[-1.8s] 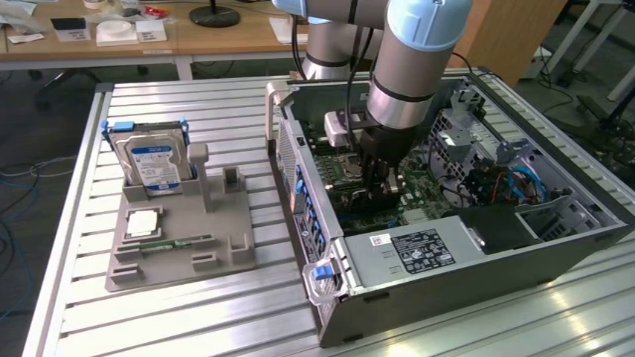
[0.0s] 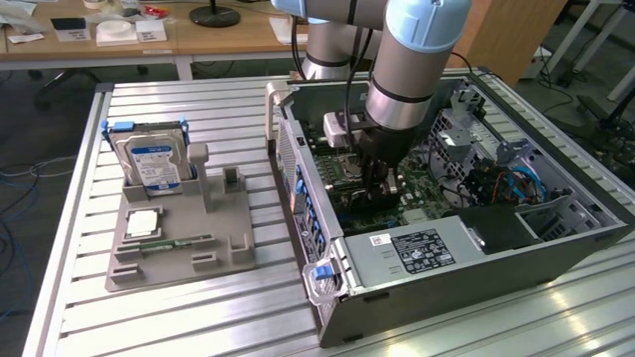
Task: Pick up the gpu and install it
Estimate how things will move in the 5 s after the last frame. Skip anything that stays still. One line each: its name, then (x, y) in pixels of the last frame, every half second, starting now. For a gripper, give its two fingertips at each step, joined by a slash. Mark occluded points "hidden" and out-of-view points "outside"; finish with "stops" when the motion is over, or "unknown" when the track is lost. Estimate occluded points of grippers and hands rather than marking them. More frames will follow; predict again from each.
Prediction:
gripper: (363, 195)/(366, 203) (363, 194)/(366, 203) (362, 193)/(367, 204) (364, 189)/(368, 200) (366, 182)/(370, 194) (368, 175)/(373, 187) (369, 170)/(375, 182) (371, 164)/(377, 176) stops

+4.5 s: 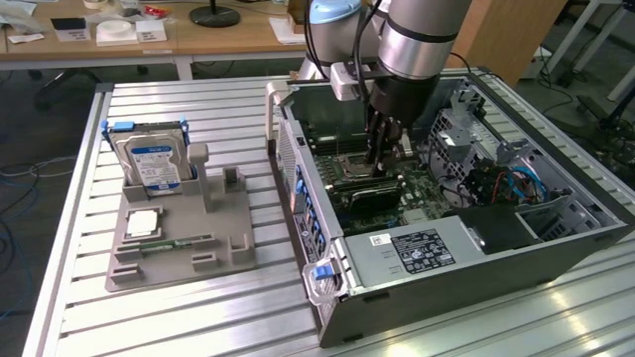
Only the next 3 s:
gripper: (371, 164)/(377, 176) (371, 164)/(376, 176) (374, 170)/(374, 170) (374, 170)/(374, 170) (373, 170)/(373, 170) (372, 174)/(372, 174) (371, 177)/(371, 178)

